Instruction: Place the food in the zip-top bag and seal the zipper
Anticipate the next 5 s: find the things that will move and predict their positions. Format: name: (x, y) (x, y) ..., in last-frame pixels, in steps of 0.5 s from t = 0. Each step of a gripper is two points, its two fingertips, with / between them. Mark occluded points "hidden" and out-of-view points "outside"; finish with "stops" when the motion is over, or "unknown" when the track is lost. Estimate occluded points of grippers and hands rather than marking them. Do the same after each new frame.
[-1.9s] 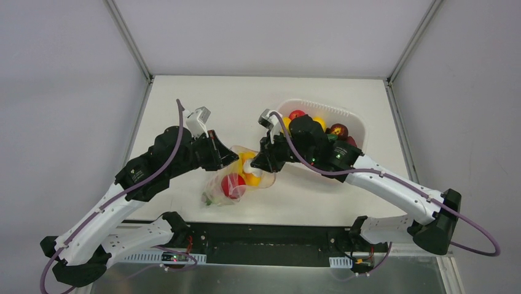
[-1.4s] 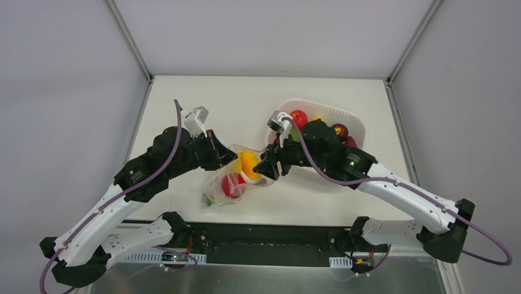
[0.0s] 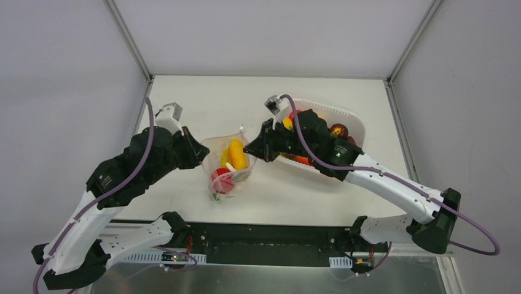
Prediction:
clear zip-top bag: (229, 164) (224, 166) (220, 168) stops
white toy garlic: (238, 173) (231, 178) (224, 182) stops
dark maroon round fruit: (339, 132) (339, 132) (339, 132) hidden hidden (339, 132) (339, 132) hidden (336, 131) (323, 132) (311, 133)
robot's right gripper: (244, 149)/(244, 149) (230, 139)/(230, 139) (233, 146)/(238, 143) (261, 144)/(275, 135) (315, 118)/(334, 125) (327, 122)/(346, 132) (332, 122)/(352, 130) (331, 129)/(350, 135) (331, 127)/(347, 133) (323, 120)/(337, 127) (306, 129)/(320, 133)

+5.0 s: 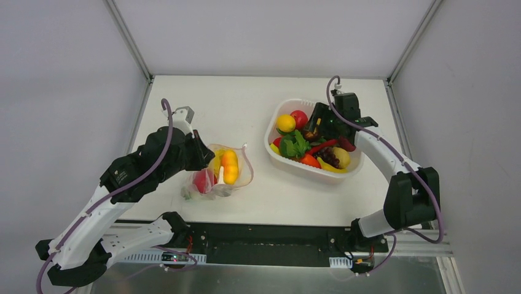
white toy garlic: (222, 186) (222, 186) (222, 186) (227, 185) (231, 184) (232, 182) (222, 183) (234, 180) (234, 182) stops
dark maroon round fruit: (311, 133) (316, 132) (322, 123) (311, 125) (299, 127) (293, 128) (294, 127) (263, 145) (234, 157) (233, 174) (232, 174)
robot's left gripper: (215, 153)/(215, 153) (215, 153)/(215, 153) (215, 153)/(215, 153) (216, 152)/(216, 152) (218, 152)/(218, 152) (209, 143)/(209, 143) (211, 147)/(211, 147) (218, 145)/(218, 145) stops
robot's right gripper: (305, 128)/(320, 133) (304, 134)/(319, 138) (315, 120)/(331, 125) (302, 120)/(314, 124) (289, 131)/(297, 132) (288, 131)/(296, 130) (290, 131)/(297, 129) (262, 151)/(268, 144) (229, 162)/(243, 150) (231, 159)/(248, 143) (251, 152)/(265, 145)

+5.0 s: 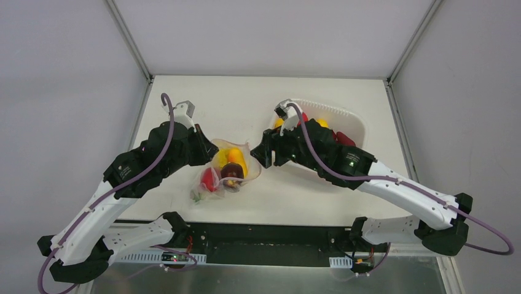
clear zip-top bag: (226, 169) (225, 169) (213, 152) (216, 158) (216, 159) (214, 173) stops
dark maroon round fruit: (232, 174) (231, 173) (214, 161) (216, 172) (221, 167) (221, 182) stops
orange toy carrot with green leaves: hidden hidden (304, 154) (304, 154) (304, 154) (304, 154) (304, 154) (310, 158) (317, 153) (310, 156) (308, 157)
robot's left gripper: (219, 147)/(219, 147) (217, 149)/(217, 149) (191, 140)/(192, 140) (195, 146)/(195, 146) (203, 146)/(203, 146) (211, 147)/(212, 147) stops
robot's right gripper: (252, 151)/(265, 144) (254, 155)/(254, 155) (231, 134)/(231, 134) (226, 127)/(226, 127) (233, 127)/(234, 127) (263, 127)/(279, 123) (279, 128)/(288, 128) (289, 146)/(299, 147) (320, 130)/(335, 134) (286, 126)/(297, 128) (296, 153)/(303, 155)

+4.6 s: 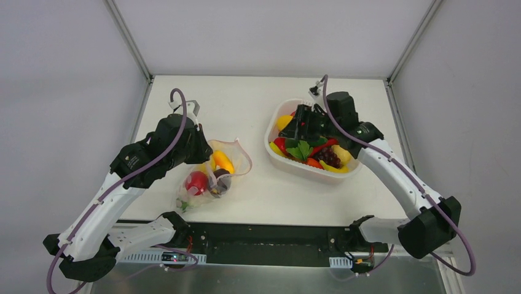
clear zip-top bag: (212, 174) (212, 174) (212, 175) (212, 175) (213, 175) (218, 174) (224, 173) (230, 173) stops
dark maroon round fruit: (220, 182) (219, 183) (219, 183) (218, 184) (220, 184) (225, 183) (232, 182) (238, 182) stops
green toy avocado: (295, 142) (295, 142) (296, 143) (297, 141) (300, 129) (293, 128) (272, 139) (252, 149) (240, 155) (236, 156) (234, 157)
robot's left gripper: (213, 149)/(213, 149) (213, 150)/(213, 150) (215, 151)/(215, 151) (215, 152)/(215, 152) (217, 153)/(217, 153) (223, 152)/(223, 152) (230, 151)/(230, 151) stops
robot's right gripper: (280, 134)/(290, 135) (302, 151)/(310, 153) (292, 131)/(309, 134) (289, 143)/(303, 145) (297, 125)/(311, 127) (290, 124)/(300, 123) (250, 170)/(258, 162) (240, 168)/(251, 157) (235, 168)/(250, 152) (250, 159)/(260, 149) (274, 135)/(288, 133)

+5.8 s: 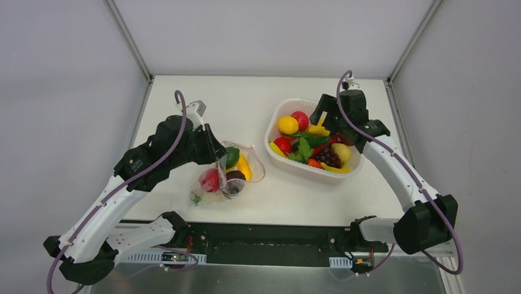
robot's right gripper: (311, 117)/(331, 124) (321, 132)/(337, 139) (319, 131)/(329, 140) (319, 131)/(324, 136) (314, 132)/(324, 141) (315, 136)/(319, 140) (318, 128)/(331, 137) (283, 119)/(302, 121) (282, 130)/(303, 127) (281, 120)/(303, 116) (282, 128)/(297, 123)

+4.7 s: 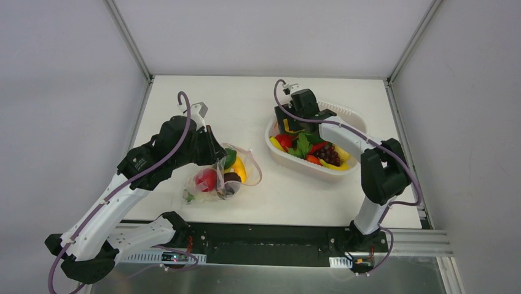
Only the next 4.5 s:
clear zip-top bag: (222, 173) (222, 173) (222, 173) (228, 172) (240, 171) (249, 165) (251, 165) (251, 166) (247, 167) (243, 167)
dark maroon round fruit: (230, 184) (230, 184) (230, 184) (235, 183) (247, 180) (257, 173) (258, 175) (256, 177) (253, 178) (249, 179)
green toy avocado: (227, 158) (227, 158) (227, 158) (232, 157) (243, 154) (249, 147) (250, 147) (250, 150) (248, 151) (246, 152)
yellow toy lemon: (290, 125) (294, 123) (298, 119) (283, 130) (252, 157) (255, 151) (258, 153) (259, 155) stops
robot's left gripper: (228, 152)/(228, 152) (228, 152)/(228, 152) (228, 152)/(228, 152) (230, 151)/(230, 151) (242, 146)/(242, 146) (246, 141)/(246, 141) (248, 139)/(248, 139) (247, 141)/(247, 141) (246, 142)/(246, 142) (231, 143)/(241, 143)
robot's right gripper: (281, 127)/(300, 121) (283, 125)/(299, 121) (290, 122)/(305, 123) (268, 137)/(277, 134) (244, 166)/(254, 158) (245, 159)/(259, 151) (241, 159)/(258, 145) (264, 143)/(281, 133) (275, 151)/(281, 149) (271, 147)/(271, 147)

